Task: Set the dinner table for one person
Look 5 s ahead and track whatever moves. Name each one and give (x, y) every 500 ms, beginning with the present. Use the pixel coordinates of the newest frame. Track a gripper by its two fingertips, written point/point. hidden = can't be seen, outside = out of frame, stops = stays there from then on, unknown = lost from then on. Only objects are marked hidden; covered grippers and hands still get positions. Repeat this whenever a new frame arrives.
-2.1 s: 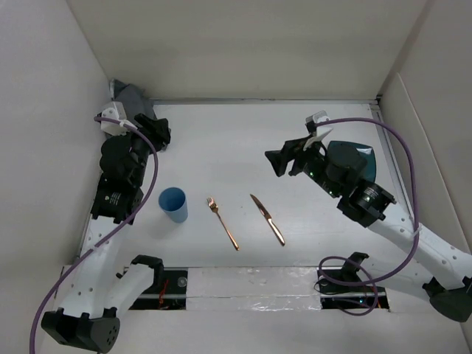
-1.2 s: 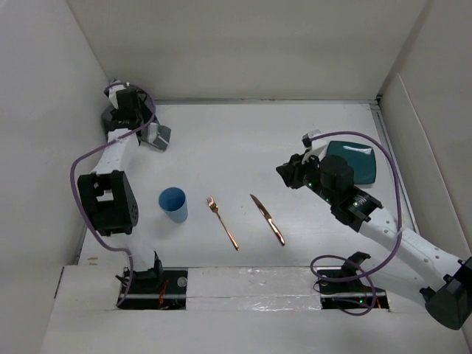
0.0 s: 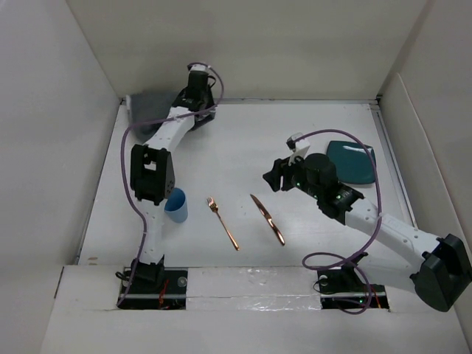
grey striped cloth placemat: (167, 114) (220, 119) (221, 122) (220, 122) (226, 122) (229, 102) (235, 108) (251, 149) (253, 149) (253, 147) (253, 138)
robot's left gripper: (208, 102)/(211, 102) (245, 123)/(260, 121) (198, 92)/(219, 87) (190, 123)/(211, 117) (208, 123)/(210, 122) (198, 50)/(200, 49) (206, 55)/(210, 54) (206, 114)/(223, 111) (226, 152)/(229, 152) (222, 154)/(235, 154) (213, 169)/(234, 165)
robot's right gripper: (263, 174)/(274, 169) (282, 162)/(287, 161) (265, 139)/(280, 137) (254, 133)/(267, 131) (262, 126)/(262, 126) (290, 57)/(290, 57) (292, 79)/(292, 79) (293, 131)/(306, 133) (290, 179)/(299, 180) (274, 204)/(281, 204) (263, 150)/(263, 150)

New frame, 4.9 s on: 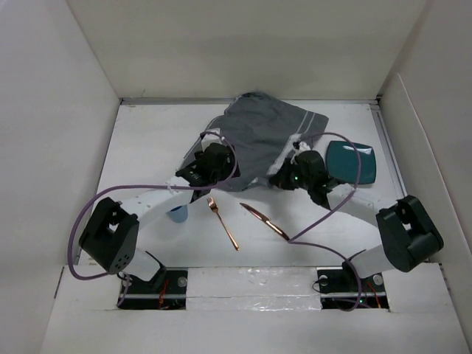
grey striped cloth placemat: (252, 142) (255, 131) (265, 134) (260, 128) (243, 138) (235, 142) (235, 142) (235, 142) (235, 142) (241, 140) (239, 138)
robot's left gripper: (216, 168)/(236, 165) (208, 176)/(230, 168) (229, 161)/(231, 160) (200, 123)/(204, 121) (163, 122)/(177, 112) (174, 146)/(191, 139) (173, 141)/(187, 136) (174, 143)/(189, 138) (177, 140)/(188, 136) (184, 130)/(186, 129) (184, 110)/(186, 109)
robot's right gripper: (270, 183)/(270, 183) (261, 145)/(261, 145) (270, 173)/(270, 173) (221, 174)/(222, 174) (222, 165)/(222, 165) (299, 137)/(310, 140) (307, 135)/(316, 140) (314, 140)/(319, 143) (316, 140)/(316, 140) (316, 149)/(316, 149) (309, 175)/(309, 175)

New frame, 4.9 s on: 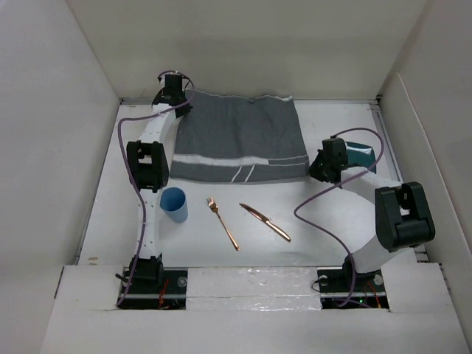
teal square plate: (351, 162) (351, 162) (351, 162) (351, 162) (351, 162) (351, 162) (348, 159) (354, 156) (307, 126) (271, 124) (246, 137)
robot's left gripper: (184, 111)/(186, 110) (173, 119)/(190, 112) (172, 120)/(187, 112) (178, 131)/(184, 128) (195, 163)/(199, 164) (197, 177)/(205, 181) (192, 177)/(201, 180) (192, 177)/(200, 180) (193, 176)/(200, 178) stops
robot's right gripper: (309, 172)/(309, 172) (305, 172)/(305, 172) (311, 176)/(311, 176) (310, 175)/(322, 181) (373, 169)/(381, 180) (368, 173)/(371, 186) (363, 172)/(363, 178) (367, 171)/(367, 171) (349, 134)/(349, 134) (281, 120)/(281, 120) (268, 127)/(268, 127)

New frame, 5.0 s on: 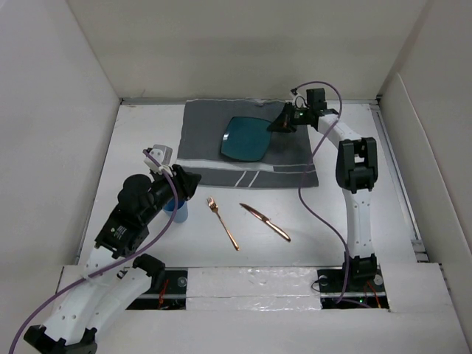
blue plastic cup: (173, 204) (173, 204) (173, 204) (173, 204) (173, 204) (175, 196) (256, 109) (293, 96) (300, 106) stops
robot's left gripper: (192, 173)/(200, 175) (192, 173)/(200, 175) (192, 173)/(200, 174) (159, 168)/(162, 167) (134, 173)/(142, 170) (137, 173)/(145, 170) (141, 173)/(153, 170) (146, 171)/(159, 168) (150, 169)/(163, 167) (152, 168)/(165, 166) (158, 168)/(160, 167)
robot's right gripper: (268, 129)/(268, 129) (266, 128)/(266, 128) (272, 119)/(280, 124) (234, 125)/(234, 125) (176, 183)/(186, 175) (182, 184)/(182, 184) (268, 90)/(268, 90) (306, 95)/(306, 95) (313, 102)/(313, 102) (308, 102)/(319, 104) (303, 108)/(303, 108)

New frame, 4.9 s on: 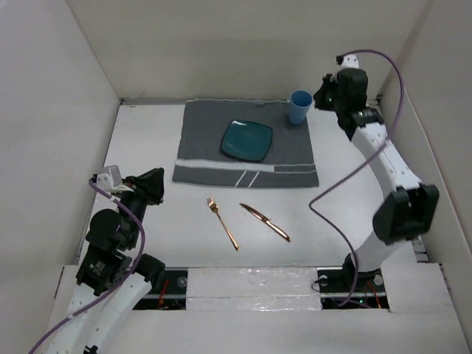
copper knife: (265, 222) (265, 222) (265, 222) (263, 225) (253, 226) (249, 228) (248, 228) (257, 228) (272, 226) stops
robot's right gripper: (312, 96)/(312, 96) (273, 204)/(273, 204) (266, 229)/(281, 223) (263, 230)/(266, 229) (248, 231)/(254, 229) (247, 229)/(251, 228) (248, 231)/(250, 230) (256, 232)/(257, 231) (269, 208)/(269, 208) (277, 228)/(287, 227) (272, 229)/(276, 229)

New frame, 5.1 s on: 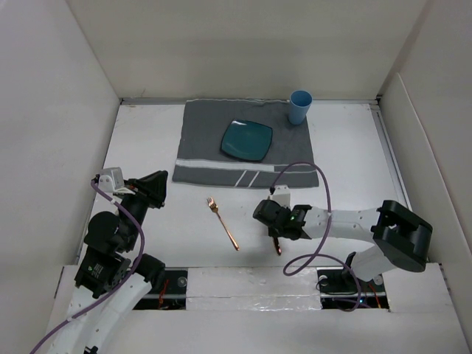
copper knife: (274, 225) (279, 225) (286, 180) (286, 149) (287, 143) stops
robot's left gripper: (161, 170)/(166, 170) (161, 170)/(166, 170) (161, 170)/(166, 170) (161, 170)/(166, 170) (161, 169)/(169, 169) (192, 176)/(194, 175) (215, 202)/(224, 202) (224, 221)/(234, 220) (219, 226)/(227, 224) (216, 219)/(223, 217) (218, 217)/(221, 216)
robot's right gripper: (273, 228)/(275, 228) (279, 228)/(281, 228) (287, 173)/(289, 173) (288, 143)/(289, 143) (285, 146)/(290, 146) (290, 140)/(290, 140) (293, 165)/(294, 165) (295, 163)/(297, 163) stops

